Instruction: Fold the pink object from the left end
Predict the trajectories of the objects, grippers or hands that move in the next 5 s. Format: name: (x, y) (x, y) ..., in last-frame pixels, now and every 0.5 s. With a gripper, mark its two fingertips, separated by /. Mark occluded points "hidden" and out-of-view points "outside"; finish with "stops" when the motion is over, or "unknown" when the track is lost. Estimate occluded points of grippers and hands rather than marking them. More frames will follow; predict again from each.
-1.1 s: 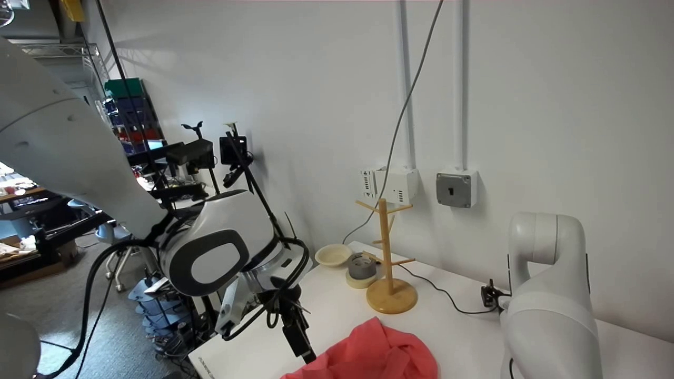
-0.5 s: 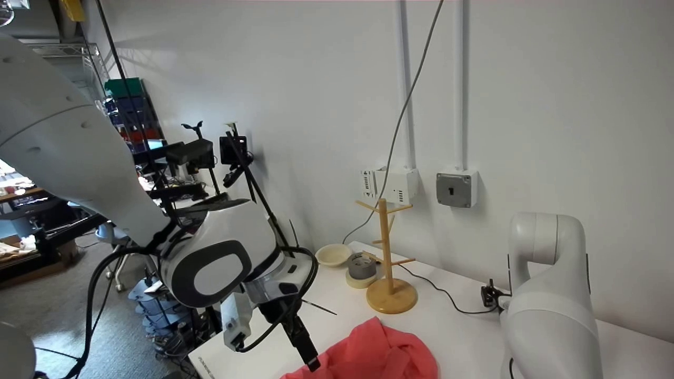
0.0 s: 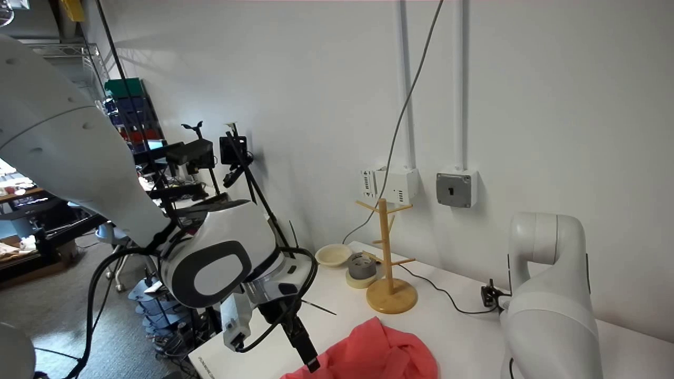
gripper: (314, 366)/(300, 341) (308, 369)/(293, 345) (308, 373)/(288, 353) (315, 376)/(292, 356) (314, 378)/(291, 358) outside/(298, 364) outside/(317, 375) outside outside outside outside

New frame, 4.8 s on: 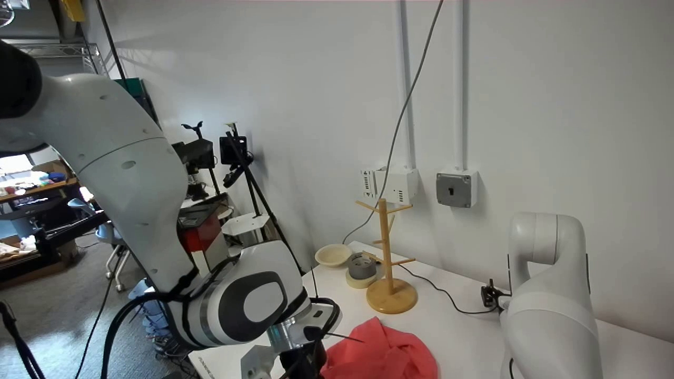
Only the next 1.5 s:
gripper: outside outside/(304, 365) (311, 332)/(291, 317) (292, 317)/(272, 303)

